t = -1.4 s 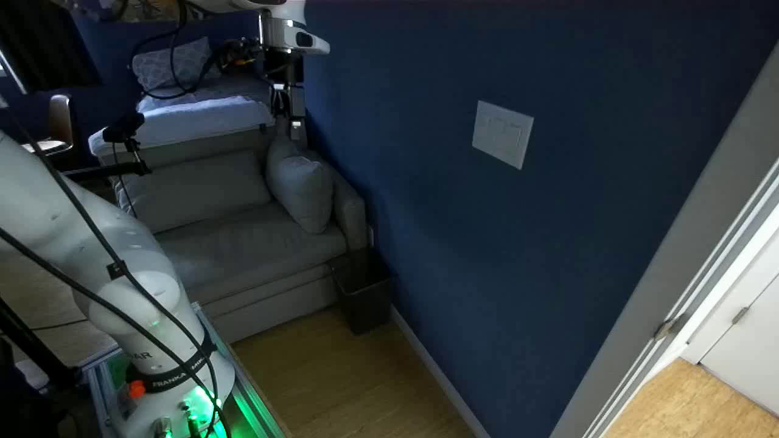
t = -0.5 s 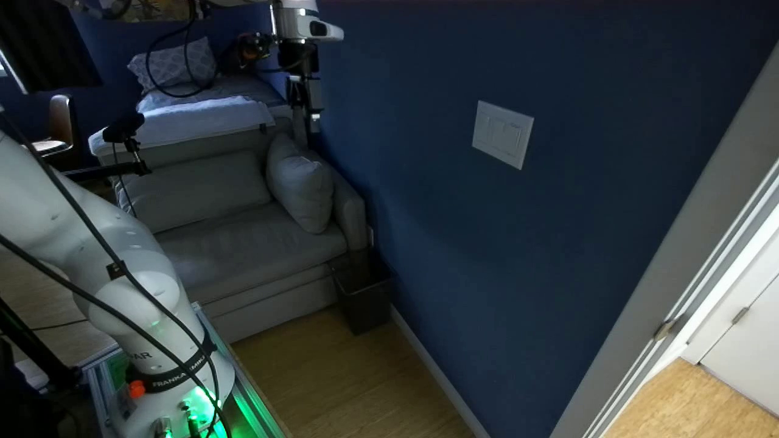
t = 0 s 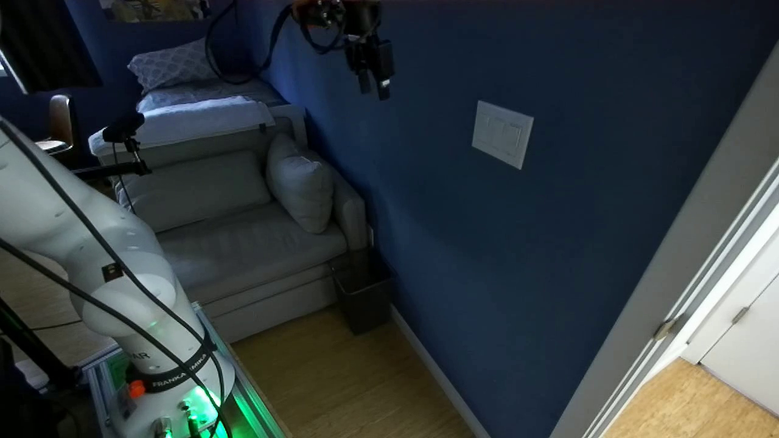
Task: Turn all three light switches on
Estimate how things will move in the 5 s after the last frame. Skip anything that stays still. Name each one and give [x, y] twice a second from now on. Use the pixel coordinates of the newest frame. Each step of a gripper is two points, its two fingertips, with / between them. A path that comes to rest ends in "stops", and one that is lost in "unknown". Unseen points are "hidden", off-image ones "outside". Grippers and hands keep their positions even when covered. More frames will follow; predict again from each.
gripper: [386, 98]/[369, 92] [439, 100]/[433, 97] [465, 112]/[464, 112] [473, 123]/[473, 122] [484, 120]/[484, 120] [482, 126]/[482, 126] [489, 124]/[489, 124] [494, 129]/[494, 129] [495, 127]/[495, 127] [489, 136]/[489, 136] [485, 147]/[485, 147]

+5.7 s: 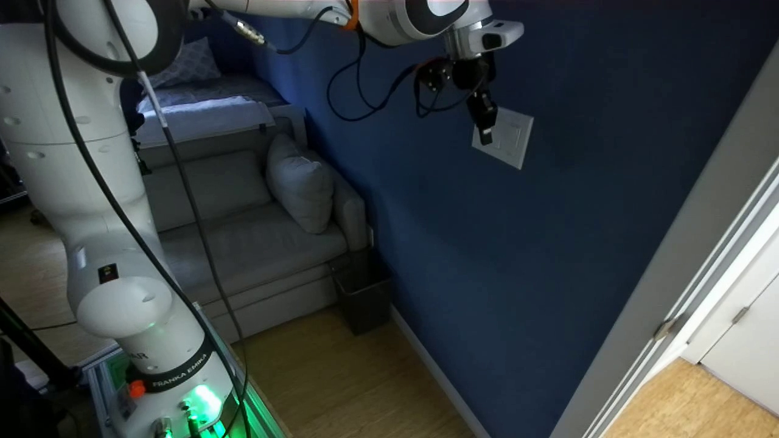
gripper: [487, 144]/[487, 143] [492, 139]/[492, 138] [499, 136]/[499, 136] [503, 134]/[503, 134] [505, 133]/[505, 133] [509, 138]/[509, 138] [510, 137]/[510, 137] [509, 134]/[509, 134] [498, 138]/[497, 138] [439, 127]/[432, 124] [393, 96]/[378, 90]

